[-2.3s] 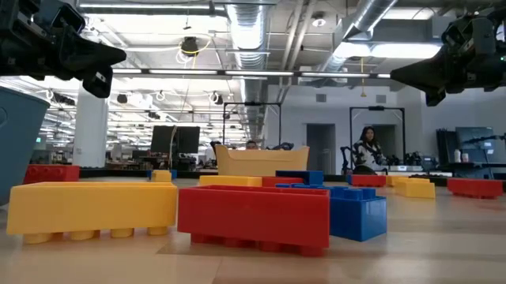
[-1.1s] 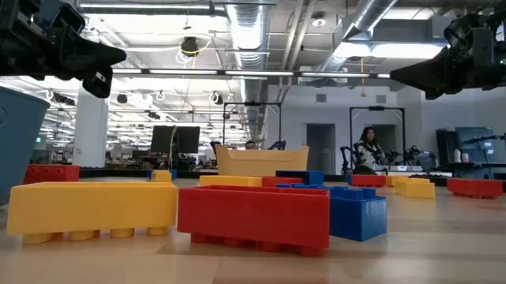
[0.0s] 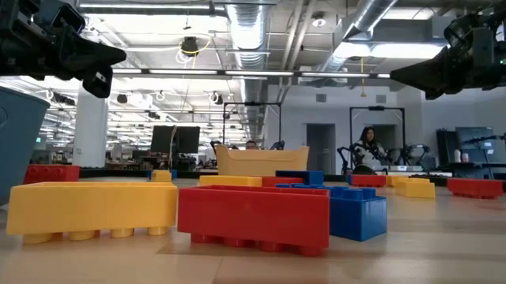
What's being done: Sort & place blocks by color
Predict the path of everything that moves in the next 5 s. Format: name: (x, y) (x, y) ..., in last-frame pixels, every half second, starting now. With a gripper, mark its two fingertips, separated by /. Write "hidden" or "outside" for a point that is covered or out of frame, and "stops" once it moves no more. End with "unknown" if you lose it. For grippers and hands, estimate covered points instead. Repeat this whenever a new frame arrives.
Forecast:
robot's left gripper: (123, 58)/(123, 58) (123, 58)/(123, 58) (127, 63)/(127, 63) (136, 58)/(136, 58) (150, 23)/(149, 21) (168, 52)/(175, 44) (172, 93)/(186, 90) (168, 133)/(183, 132) (157, 159)/(173, 159) (158, 161)/(180, 161) (149, 163)/(176, 163)

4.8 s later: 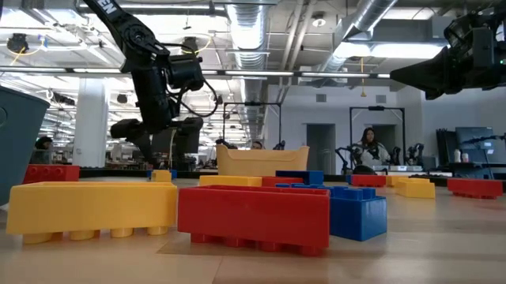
small yellow block: (161, 177) (161, 177) (161, 177) (163, 177) (165, 177) (191, 144) (223, 103) (244, 99) (252, 113) (270, 118) hidden
robot's left gripper: (152, 161)/(179, 161) (152, 168)/(180, 167) (149, 179)/(177, 181) (154, 180)/(169, 182) (152, 183)/(162, 185) (154, 176)/(164, 178) (211, 109)/(219, 106) (241, 107)/(248, 103) (242, 115)/(249, 111) (263, 125)/(271, 121) (258, 122)/(275, 114)

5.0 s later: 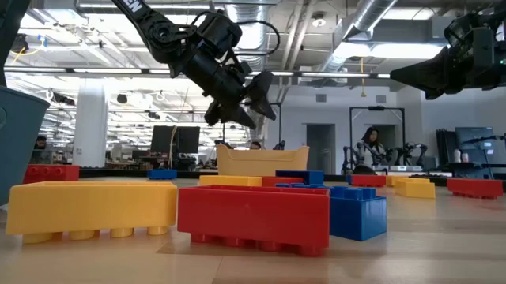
robot's left gripper: (258, 122)/(275, 114) (280, 46)/(290, 35) (254, 43)/(258, 33) (253, 50)/(256, 44) (255, 51)/(257, 46) (255, 53)/(257, 48) (254, 48)/(256, 43) (251, 23)/(251, 17) (249, 5)/outside outside outside
robot's right gripper: (391, 78)/(391, 79) (391, 78)/(391, 79) (391, 78)/(391, 79) (392, 61)/(391, 63) (392, 50)/(392, 52) (392, 58)/(393, 69) (405, 106)/(408, 112) (437, 133)/(445, 138) (438, 148)/(456, 154) (453, 170)/(482, 176) (463, 191)/(491, 191)

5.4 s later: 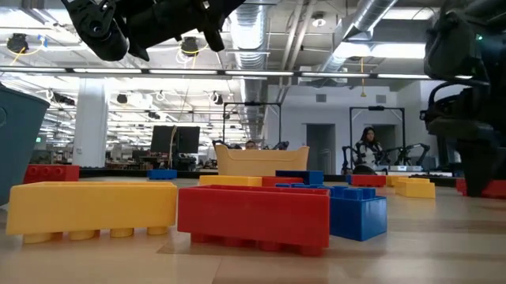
long red block: (483, 188) (483, 81) hidden hidden hidden hidden hidden hidden hidden hidden hidden
robot's left gripper: outside outside outside outside (253, 9)/(252, 1) (254, 19)/(254, 12) (255, 38)/(256, 33) (235, 87)/(240, 85) (206, 78)/(210, 80) (188, 119)/(193, 118) (174, 140)/(179, 140)
robot's right gripper: (479, 192)/(491, 191) (480, 73)/(476, 87) outside outside outside outside outside/(369, 10) outside outside outside/(376, 5) outside/(375, 7)

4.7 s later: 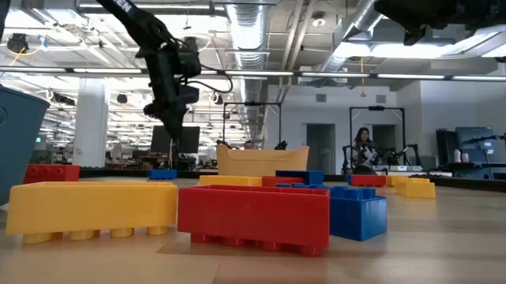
long blue block: (162, 174) (162, 174) (162, 174) (162, 174) (163, 174) (163, 165) (155, 116) (147, 68) hidden hidden hidden
robot's left gripper: (174, 137)/(178, 137) (171, 141)/(180, 141) (161, 148)/(172, 149) (155, 167)/(165, 168) (148, 174)/(158, 175) (153, 177)/(156, 177) (146, 155)/(148, 156) (126, 78)/(123, 72) outside outside (124, 13)/outside
robot's right gripper: outside/(375, 7) outside/(375, 7) outside/(375, 7) outside/(375, 8) (375, 10)/(372, 18) (375, 10)/(372, 18) (376, 10)/(372, 17) (376, 8)/(372, 17) outside/(373, 4) outside/(372, 3) outside/(369, 7)

